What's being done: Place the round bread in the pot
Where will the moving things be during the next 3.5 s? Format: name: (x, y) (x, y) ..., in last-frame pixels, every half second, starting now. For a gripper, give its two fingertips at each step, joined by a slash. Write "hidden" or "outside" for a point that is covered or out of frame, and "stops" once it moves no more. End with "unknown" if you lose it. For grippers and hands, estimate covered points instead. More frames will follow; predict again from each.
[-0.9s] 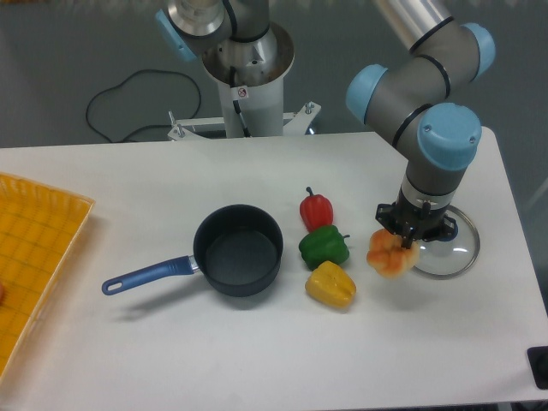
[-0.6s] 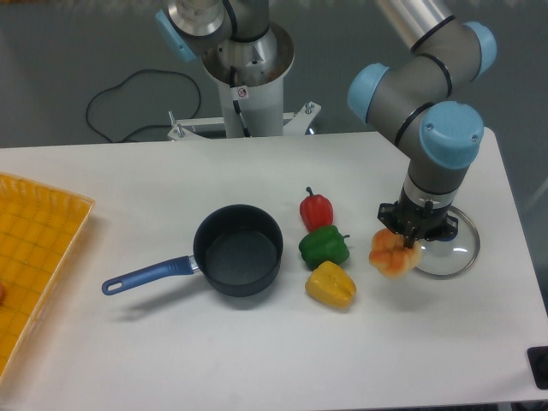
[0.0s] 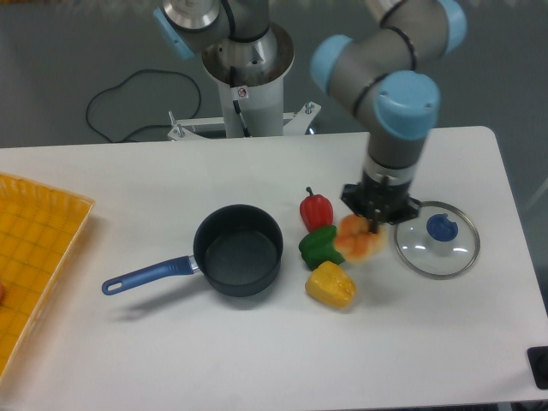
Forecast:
round bread roll: (360, 238) (272, 236) (244, 237) (238, 241) (252, 245) stops
gripper: (375, 228)/(375, 228) (287, 224)/(287, 224) (249, 228)/(249, 228) (255, 229)/(243, 225) (269, 239)/(242, 230) (274, 240)/(241, 229) (338, 237)/(292, 230) (397, 234)/(351, 219)

